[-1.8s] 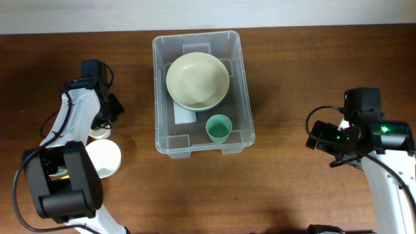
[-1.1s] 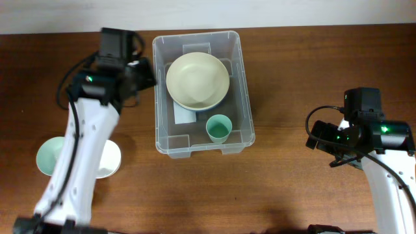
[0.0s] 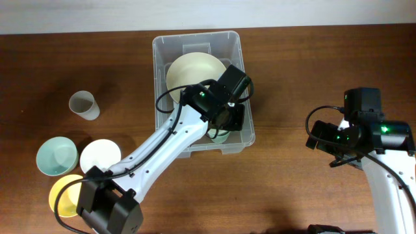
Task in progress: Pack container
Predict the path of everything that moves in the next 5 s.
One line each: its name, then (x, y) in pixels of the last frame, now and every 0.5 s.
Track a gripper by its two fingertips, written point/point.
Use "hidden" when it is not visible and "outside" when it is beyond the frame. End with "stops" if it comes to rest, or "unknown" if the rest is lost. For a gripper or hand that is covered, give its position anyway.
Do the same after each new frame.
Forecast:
cream cup: (219, 129) (218, 128) (219, 126) (221, 126) (228, 128) stops
green cup: (219, 129) (219, 129) (219, 129) (220, 129) (226, 130) stops
robot's left gripper: (227, 120)/(233, 121) (210, 120)/(224, 121) (178, 115)/(186, 114) (195, 130)/(202, 129) (206, 130)/(213, 130) (205, 132)/(212, 131) (204, 133)/(211, 132) (204, 133)/(211, 132) (204, 133)/(211, 132) (206, 133)/(213, 133) (208, 134)/(215, 133)
robot's right gripper: (312, 140)/(346, 155) (312, 140)/(346, 155) (312, 140)/(346, 155) (312, 140)/(346, 155) (312, 140)/(346, 155) (312, 140)/(346, 155) (298, 138)/(330, 148) (281, 136)/(309, 145) (253, 143)/(280, 144) stops

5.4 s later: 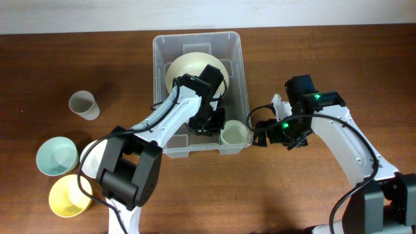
gray cup: (84, 105) (84, 105) (84, 105) (84, 105) (84, 105) (84, 105) (95, 96) (123, 71) hidden (235, 127) (233, 130)
robot's left gripper: (214, 134)/(220, 134) (204, 129)/(211, 129) (161, 92)/(172, 91) (97, 84)/(120, 76) (79, 88)/(101, 79) (91, 103)/(110, 96) (102, 107)/(102, 107) (122, 74)/(122, 74) (211, 85)/(212, 85) (243, 124)/(243, 124) (240, 131)/(244, 132)
robot's right gripper: (253, 143)/(280, 143) (253, 143)/(280, 143) (274, 146)/(305, 151) (323, 135)/(354, 153) stops

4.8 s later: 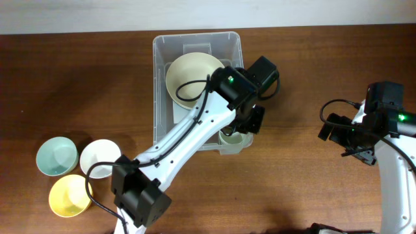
small white bowl: (101, 159) (101, 159) hidden hidden hidden (100, 152) (104, 124) (137, 111) (175, 119) (184, 126) (185, 129)
robot's left gripper: (244, 128)/(244, 128) (231, 127)/(256, 133) (146, 97)/(174, 92) (80, 133)/(108, 114) (102, 152)/(125, 136) (116, 149)/(116, 148) (120, 110)/(120, 110) (189, 92)/(189, 92) (201, 116)/(201, 116) (195, 125)/(202, 124) (106, 96)/(134, 84)

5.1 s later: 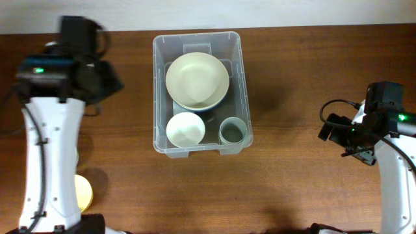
small mint bowl: (57, 156) (57, 156) (57, 156) (60, 156) (64, 156) (84, 144) (129, 113) (173, 104) (184, 124) (186, 129) (186, 129)
robot's left gripper: (82, 102)/(109, 86) (56, 140)/(77, 119) (71, 155)/(89, 137) (78, 150)/(87, 141) (81, 148)/(85, 144) (82, 141)/(82, 141) (119, 82)/(119, 82) (199, 98)/(199, 98) (200, 122)/(209, 124) (175, 114)/(187, 114) (79, 131)/(100, 115)

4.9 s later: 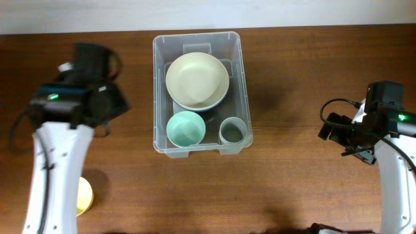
small yellow bowl: (70, 196) (70, 196) (72, 195) (75, 193) (80, 190) (96, 156) (143, 110) (175, 114) (181, 124) (183, 126) (184, 128)
robot's left gripper: (93, 119)/(115, 106) (74, 173)/(90, 151) (86, 191)/(98, 171) (91, 179)/(96, 172) (93, 176)/(93, 176) (104, 142)/(104, 142) (171, 95)/(172, 95) (197, 116)/(197, 116) (188, 123)/(205, 123) (161, 98)/(183, 97) (80, 107)/(101, 93)
robot's right gripper: (322, 133)/(353, 151) (321, 133)/(352, 150) (321, 133)/(352, 150) (321, 133)/(352, 150) (321, 133)/(352, 150) (321, 132)/(352, 149) (321, 132)/(352, 149) (321, 132)/(352, 149) (321, 132)/(352, 150) (321, 132)/(352, 150) (330, 132)/(330, 132)

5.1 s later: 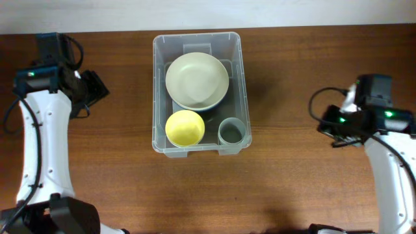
robot's left gripper: (84, 106)/(105, 92) (127, 25)/(152, 24) (175, 6)/(199, 9) (179, 11)/(203, 14) (182, 22)/(204, 25) (181, 33)/(202, 36) (182, 34)/(203, 37) (184, 36)/(206, 39) stops
robot's right gripper: (322, 125)/(322, 125) (293, 113)/(293, 113) (297, 114)/(297, 114) (297, 114)/(297, 114) (298, 114)/(298, 114) (298, 114)/(298, 114) (298, 114)/(298, 114) (286, 117)/(286, 117) (261, 139)/(261, 139) (244, 147)/(244, 147) (240, 142)/(240, 142)

